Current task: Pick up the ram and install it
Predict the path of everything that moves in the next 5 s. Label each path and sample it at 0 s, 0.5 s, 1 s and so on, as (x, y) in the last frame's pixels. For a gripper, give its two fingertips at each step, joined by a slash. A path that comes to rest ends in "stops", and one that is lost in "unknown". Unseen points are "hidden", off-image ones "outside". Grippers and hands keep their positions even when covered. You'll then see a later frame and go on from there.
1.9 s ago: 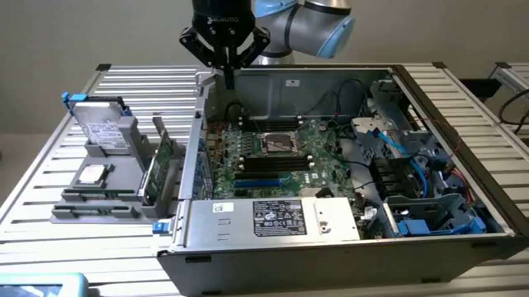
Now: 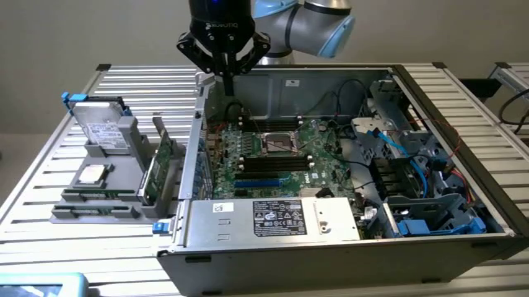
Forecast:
gripper: (229, 92)/(229, 92) (222, 96)/(221, 96) (209, 100)/(208, 100) (195, 104)/(195, 104) (182, 107)/(182, 107) (170, 111)/(169, 111) (162, 118)/(162, 118) (155, 126)/(154, 126) (142, 131)/(141, 131) (128, 136)/(127, 136) (116, 140)/(116, 140)

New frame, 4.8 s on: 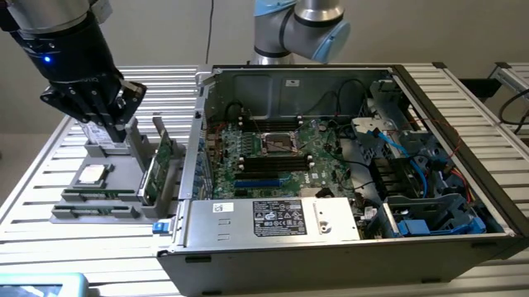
gripper: (121, 139)/(120, 139) (109, 143)/(109, 143) (100, 146)/(100, 146) (93, 149)/(93, 148) (88, 151)/(87, 151) (83, 153)/(83, 153) (77, 153)/(77, 153) stops

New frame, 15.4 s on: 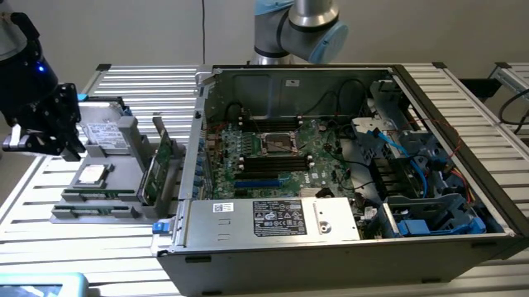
gripper: (78, 154)/(75, 159) (81, 151)/(73, 164) (82, 155)/(75, 168) (84, 158)/(77, 172) (86, 160)/(79, 174) (88, 163)/(81, 176) (90, 166)/(83, 180) (92, 170)/(86, 183) (93, 176)/(86, 189) (94, 180)/(88, 194) (97, 184)/(90, 197)

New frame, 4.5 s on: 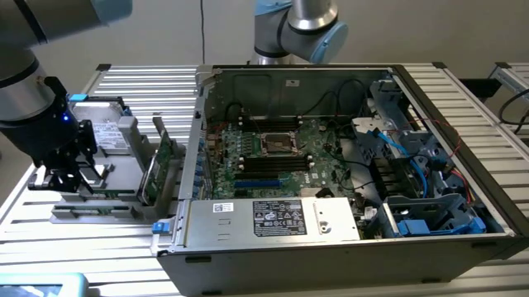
gripper: (94, 180)/(88, 194) (97, 184)/(90, 197) (98, 187)/(92, 200) (99, 189)/(93, 203) (101, 192)/(95, 205) (103, 195)/(97, 208) (104, 198)/(99, 211) (105, 200)/(99, 213) (105, 201)/(100, 214) stops

